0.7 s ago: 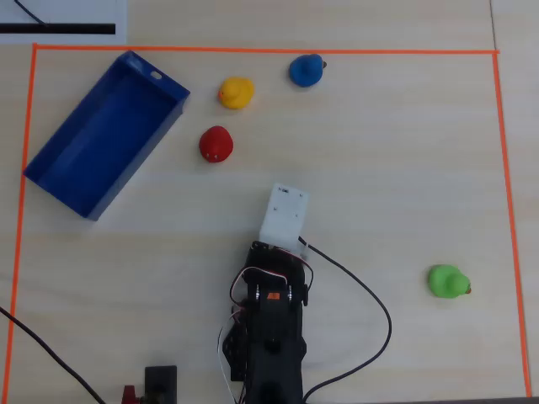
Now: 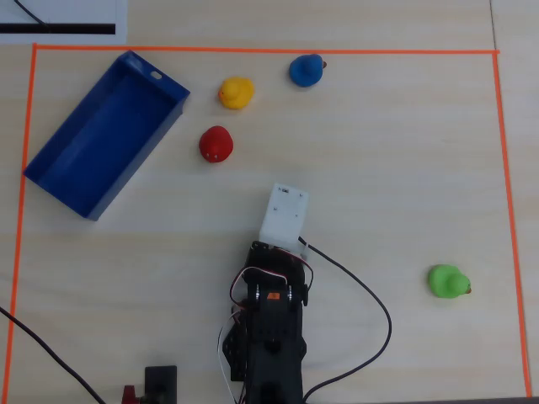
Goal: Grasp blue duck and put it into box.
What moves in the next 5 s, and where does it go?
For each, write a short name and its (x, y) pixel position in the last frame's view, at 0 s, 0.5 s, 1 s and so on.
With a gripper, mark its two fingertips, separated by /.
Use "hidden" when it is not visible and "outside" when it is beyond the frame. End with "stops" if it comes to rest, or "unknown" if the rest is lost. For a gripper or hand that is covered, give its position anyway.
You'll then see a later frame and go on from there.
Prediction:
black robot gripper: (275, 240)/(280, 242) (275, 240)/(280, 242) (281, 196)/(293, 200) (292, 124)/(314, 132) (303, 51)/(335, 63) (289, 29)/(328, 38) (291, 39)/(325, 47) (307, 48)/(328, 55) (242, 72)/(256, 77) (136, 104)/(149, 110) (96, 131)/(109, 136)

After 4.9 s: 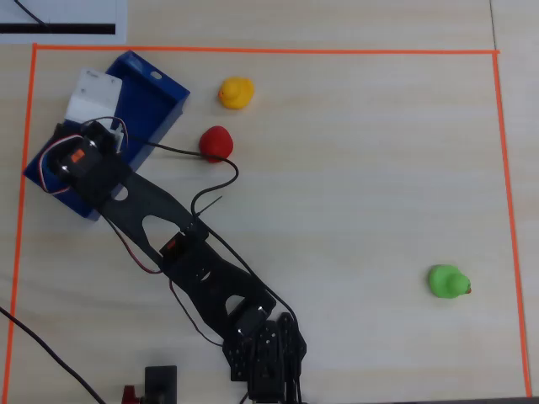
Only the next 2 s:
black robot gripper: (83, 126)/(96, 131) (150, 151)/(161, 155) (217, 177)/(227, 179) (271, 206)/(278, 207) (271, 240)/(277, 241)

